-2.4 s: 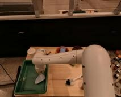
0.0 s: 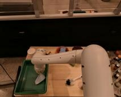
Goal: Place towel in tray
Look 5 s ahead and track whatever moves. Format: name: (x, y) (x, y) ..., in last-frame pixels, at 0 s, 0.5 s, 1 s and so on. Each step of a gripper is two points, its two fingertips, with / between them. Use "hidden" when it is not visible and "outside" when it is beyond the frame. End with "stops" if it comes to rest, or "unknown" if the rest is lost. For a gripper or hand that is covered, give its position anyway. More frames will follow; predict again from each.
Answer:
robot's right gripper: (42, 73)/(38, 75) (44, 72)/(33, 77) (43, 70)/(30, 76) (42, 69)/(29, 75) (42, 68)/(29, 74) stops

